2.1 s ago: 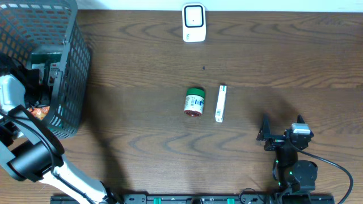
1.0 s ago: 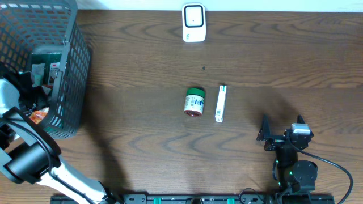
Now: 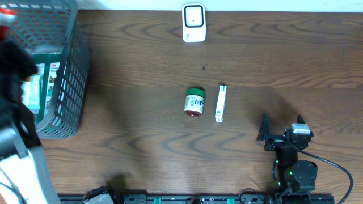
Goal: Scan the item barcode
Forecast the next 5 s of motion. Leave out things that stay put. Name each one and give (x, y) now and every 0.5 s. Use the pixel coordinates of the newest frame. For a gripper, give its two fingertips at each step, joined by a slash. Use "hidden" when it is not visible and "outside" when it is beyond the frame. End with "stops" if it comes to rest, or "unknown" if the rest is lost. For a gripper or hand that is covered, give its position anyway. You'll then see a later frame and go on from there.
red stick sachet: (5, 34) (113, 73) (160, 100) (164, 107) stops
small orange packet: (19, 69) (118, 99) (159, 116) (167, 118) stops
robot's left gripper: (10, 43)/(13, 42) (130, 81)/(132, 81) (160, 103)/(162, 103) (153, 101)/(174, 100) (91, 52)/(121, 47) outside/(21, 47) (21, 80)/(51, 72) (33, 87)/(61, 80) (35, 90)/(63, 85) (36, 92)/(64, 89) (37, 96)/(65, 93)

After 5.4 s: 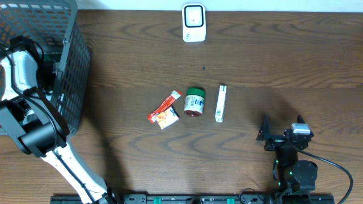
large green flat package: (42, 90) (39, 90) (37, 91) (35, 90) (34, 90) (33, 89) hidden (105, 73) (127, 97) (119, 102) (123, 102)
pale mint wipes pack: hidden hidden hidden hidden hidden hidden hidden (64, 65) hidden (110, 101) (110, 102)
robot's left gripper: (41, 98)/(68, 95) (34, 93)/(62, 90) (20, 92)/(50, 90) (16, 91)/(46, 88) (28, 93)/(38, 91) (17, 80)/(19, 80) outside (123, 86)/(125, 86) (127, 101)/(129, 100) (118, 101)/(127, 100) (118, 91)/(133, 88)

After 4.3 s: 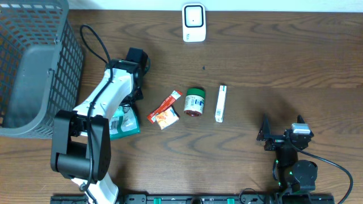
robot's left gripper: (120, 101)/(122, 100) (115, 102)/(134, 99) (102, 83)/(117, 79) (112, 96)/(124, 93) (117, 99)/(120, 98) (119, 91)/(120, 91) (122, 92)/(142, 89) (104, 92)/(125, 82) stops

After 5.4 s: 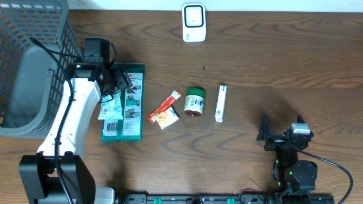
robot's right gripper: (265, 115)/(296, 116) (265, 115)/(296, 116) (265, 115)/(296, 116) (265, 115)/(296, 116) (265, 115)/(296, 116) (265, 115)/(296, 116) (263, 115)/(294, 115) (289, 96)/(330, 98) (268, 74)/(303, 74) (264, 72)/(270, 73) (228, 80)/(253, 85)

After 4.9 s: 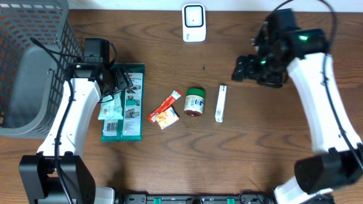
slim white box: (221, 104) (221, 104) (221, 104) (221, 104) (221, 104) (221, 104) (222, 99) (224, 92) hidden hidden hidden
robot's right gripper: (232, 78)/(257, 83) (217, 86)/(240, 89) (215, 85)/(234, 88) (216, 90)/(230, 92) (214, 90)/(227, 92) (217, 93)/(223, 94) (222, 95)/(226, 95) (223, 90)/(226, 90) (239, 53)/(241, 53) (251, 36)/(252, 36) (253, 37)/(254, 37)

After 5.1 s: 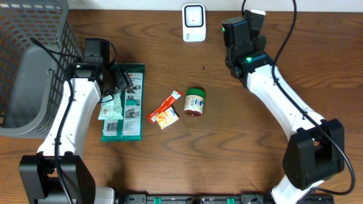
slim white box: hidden hidden hidden hidden (247, 52) (243, 84) (237, 105) (233, 105) (229, 104) stops
robot's right gripper: (250, 34)/(252, 34) (239, 42)/(241, 42) (235, 49)/(238, 50) (230, 43)/(233, 43) (249, 30)/(251, 30) (243, 87)/(246, 87) (232, 102)/(238, 102) (232, 93)/(245, 93) (232, 93)/(243, 94) (229, 93)/(240, 93) (229, 95)/(240, 95)

